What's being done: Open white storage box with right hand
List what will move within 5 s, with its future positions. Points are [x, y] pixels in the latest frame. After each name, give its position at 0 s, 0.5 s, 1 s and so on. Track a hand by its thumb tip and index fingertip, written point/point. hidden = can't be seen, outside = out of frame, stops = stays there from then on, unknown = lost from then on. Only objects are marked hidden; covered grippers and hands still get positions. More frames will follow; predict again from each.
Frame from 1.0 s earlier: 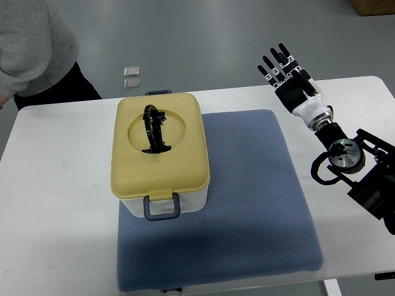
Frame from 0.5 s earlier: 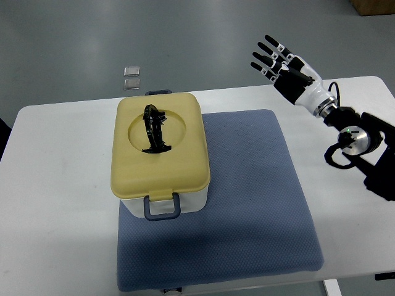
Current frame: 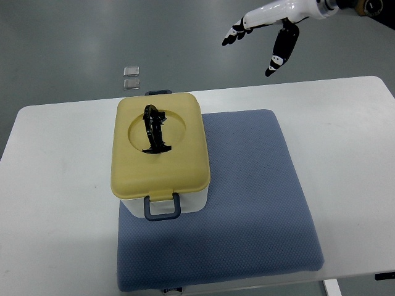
yellow lid with black handle: [160, 145] [160, 145] [160, 145] [160, 145] [160, 145] [159, 139] [145, 101] [230, 73] [292, 94] [292, 136] [268, 149]
white and black robot hand: [267, 75]/[223, 44] [215, 92]/[161, 73] [185, 114]/[129, 96] [168, 130]/[112, 112] [168, 133]/[119, 118] [165, 119]/[141, 118] [162, 64]/[138, 61] [247, 34]/[226, 32] [309, 63]/[291, 62] [309, 112]/[291, 112] [270, 126]/[255, 124]

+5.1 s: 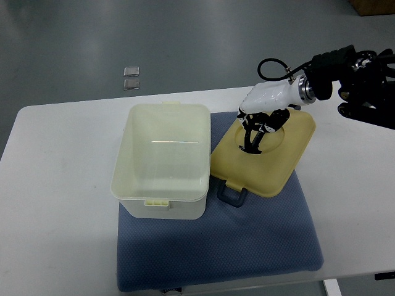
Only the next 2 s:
yellow lid with black handle: [263, 152] [259, 150] [254, 158] stops
white and black robot hand: [262, 129]/[248, 127] [253, 131]/[238, 130] [257, 111]/[226, 82] [273, 46]/[255, 8] [307, 15]/[293, 1]

